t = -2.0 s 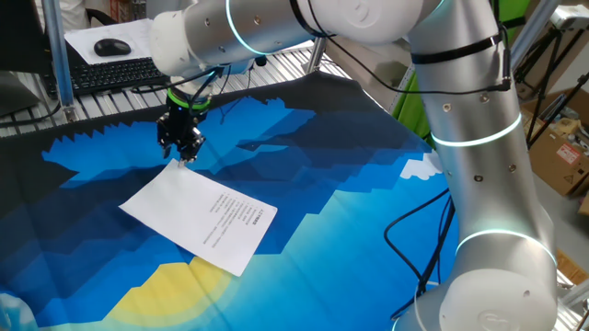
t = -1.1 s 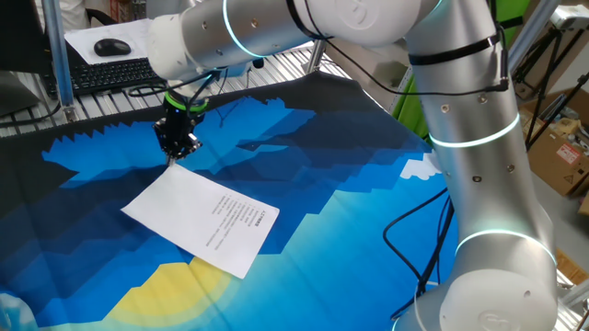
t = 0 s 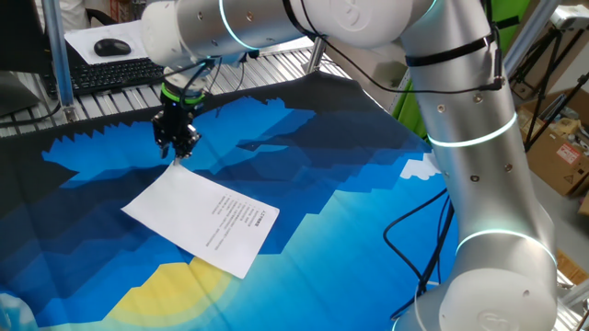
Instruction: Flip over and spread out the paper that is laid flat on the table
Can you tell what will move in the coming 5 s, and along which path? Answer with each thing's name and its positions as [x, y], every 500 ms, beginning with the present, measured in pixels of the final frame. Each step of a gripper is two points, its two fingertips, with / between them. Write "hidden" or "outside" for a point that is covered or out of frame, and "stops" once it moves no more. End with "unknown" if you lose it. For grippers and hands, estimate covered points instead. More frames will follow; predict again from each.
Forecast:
white printed paper sheet: [203, 217] [203, 217] [203, 217] [203, 217] [204, 217] [214, 211] [222, 202] [198, 202] [168, 202] [167, 195] [169, 190]
gripper: [166, 156]/[172, 160] [162, 155]/[174, 161] [165, 155]/[178, 161] [168, 162]/[181, 169] [170, 163]/[183, 169] [176, 166]/[184, 170] [171, 167]/[171, 167] [145, 160]/[145, 160] [130, 147]/[130, 147] [143, 129]/[143, 129] [185, 115]/[185, 115]

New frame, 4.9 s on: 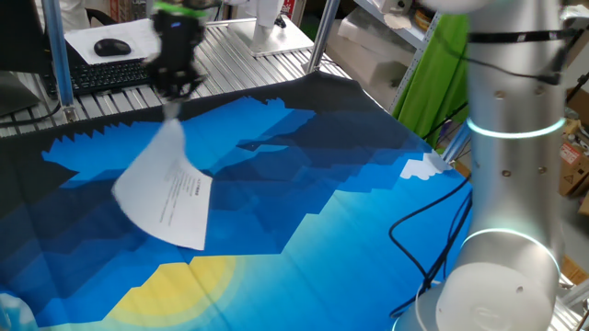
white printed paper sheet: [167, 191] [181, 186] [196, 181] [216, 173] [233, 167] [236, 167] [225, 168] [206, 168] [190, 159] [185, 158] [181, 156]
gripper: [178, 116]/[178, 116] [216, 110]/[216, 110] [229, 110]/[229, 110] [240, 111]/[240, 111] [245, 112]/[245, 112] [246, 111]/[246, 111] [247, 114]/[247, 114] [248, 122]/[248, 122] [247, 120]/[247, 120] [243, 114]/[243, 114] [226, 103]/[226, 103]

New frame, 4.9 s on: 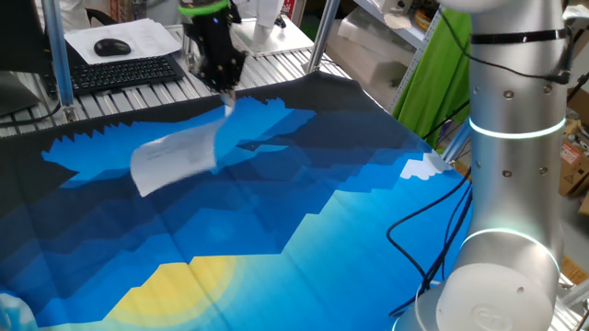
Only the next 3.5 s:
white printed paper sheet: [179, 154] [193, 161] [207, 165] [215, 170] [220, 179] [224, 185] stops
gripper: [229, 104]/[229, 104] [227, 101]/[227, 101] [236, 100]/[236, 100] [242, 115]/[242, 115] [243, 117]/[243, 117] [234, 123]/[244, 118] [235, 125]/[246, 119] [241, 122]/[241, 122]

